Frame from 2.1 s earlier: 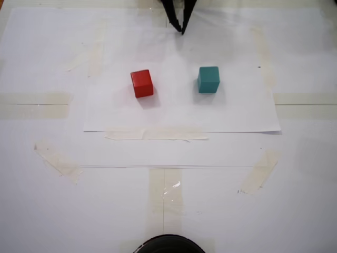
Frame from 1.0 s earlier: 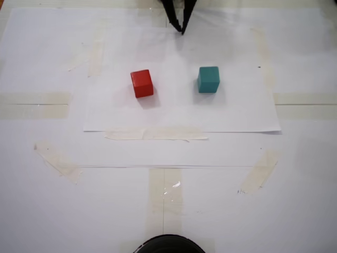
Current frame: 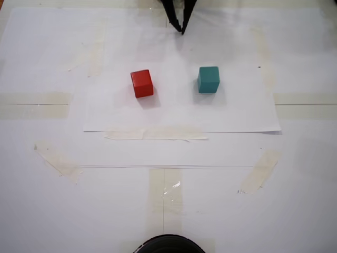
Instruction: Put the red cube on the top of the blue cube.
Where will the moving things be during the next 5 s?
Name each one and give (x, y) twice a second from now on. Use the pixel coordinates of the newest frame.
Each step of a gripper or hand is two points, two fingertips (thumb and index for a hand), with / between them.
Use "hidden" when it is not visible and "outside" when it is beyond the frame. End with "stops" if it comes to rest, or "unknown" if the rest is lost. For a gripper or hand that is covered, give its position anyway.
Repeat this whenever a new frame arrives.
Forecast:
black robot gripper: (180, 31)/(183, 34) (180, 31)/(183, 34) (179, 31)/(183, 34) (179, 31)/(182, 34) outside outside outside (133, 34)/(144, 35) (118, 57)/(148, 54) (112, 72)/(153, 69) (121, 84)/(158, 80)

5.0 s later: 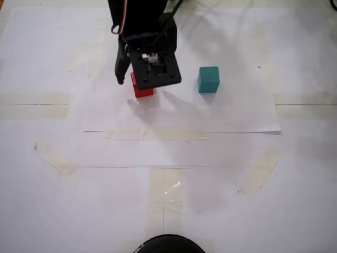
red cube: (142, 83) (143, 83) (144, 83) hidden (156, 43) (193, 34) (221, 40) (220, 55) (217, 64) (214, 67) (214, 67)
black robot gripper: (121, 84)/(158, 80) (124, 89)/(157, 85) (133, 91)/(157, 86) (137, 84)/(160, 80) (141, 55)/(167, 51) (178, 43)/(205, 38) (205, 50)/(233, 43) (205, 64)/(232, 57) (203, 73)/(229, 65) (202, 76)/(228, 68) (198, 76)/(230, 68)

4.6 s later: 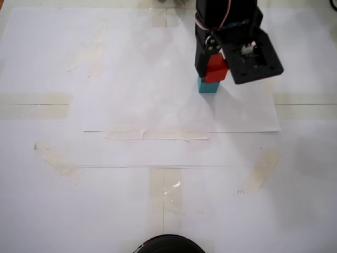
red cube: (214, 67) (214, 67) (213, 67) (213, 67) (213, 67) (213, 67) (213, 67) (213, 67) (234, 57) (235, 47) (206, 46)
blue cube: (209, 80) (209, 80) (209, 80) (209, 80) (209, 80) (209, 80) (209, 80) (209, 80) (209, 80) (209, 80) (189, 85)
black robot gripper: (202, 77)/(227, 69) (197, 75)/(231, 68) (192, 74)/(235, 67) (187, 72)/(238, 66) (201, 19)/(241, 11) (190, 5)/(212, 2) (172, 1)/(175, 4) (172, 26)/(175, 30) (172, 35)/(175, 38) stops
human hand: outside outside outside outside outside outside outside outside outside (254, 44)/(223, 45) (210, 64)/(180, 61)

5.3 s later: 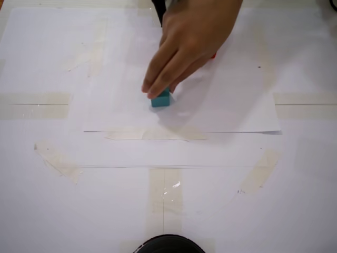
red cube: (206, 46) (185, 56) (167, 65) stops
black robot gripper: (172, 37)/(175, 40) (172, 37)/(175, 40) (173, 36)/(176, 39) (170, 31)/(173, 34) outside outside (162, 34)/(171, 35) (148, 51)/(173, 48) (147, 61)/(177, 58) (148, 69)/(181, 66) (153, 68)/(182, 65)
human hand: (172, 91)/(151, 96) (201, 53)/(179, 65) outside outside outside outside outside outside outside outside outside

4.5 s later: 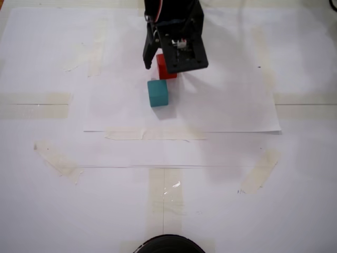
red cube: (167, 65) (169, 64) (171, 63) (171, 56) (161, 56) (153, 69) (154, 77) (156, 80) (157, 82) stops
black robot gripper: (148, 69)/(181, 66) (153, 68)/(182, 65) (158, 68)/(182, 65) (159, 62)/(181, 59) (147, 62)/(173, 58) (140, 75)/(165, 72) (141, 83)/(166, 80) (143, 86)/(167, 83) (144, 89)/(168, 84) (144, 90)/(168, 86) (140, 90)/(168, 86)

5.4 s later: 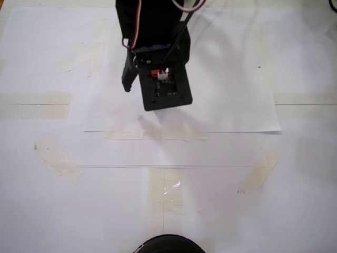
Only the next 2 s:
black robot gripper: (127, 91)/(168, 86) (127, 90)/(175, 86) (132, 67)/(184, 65) (140, 35)/(192, 34) outside

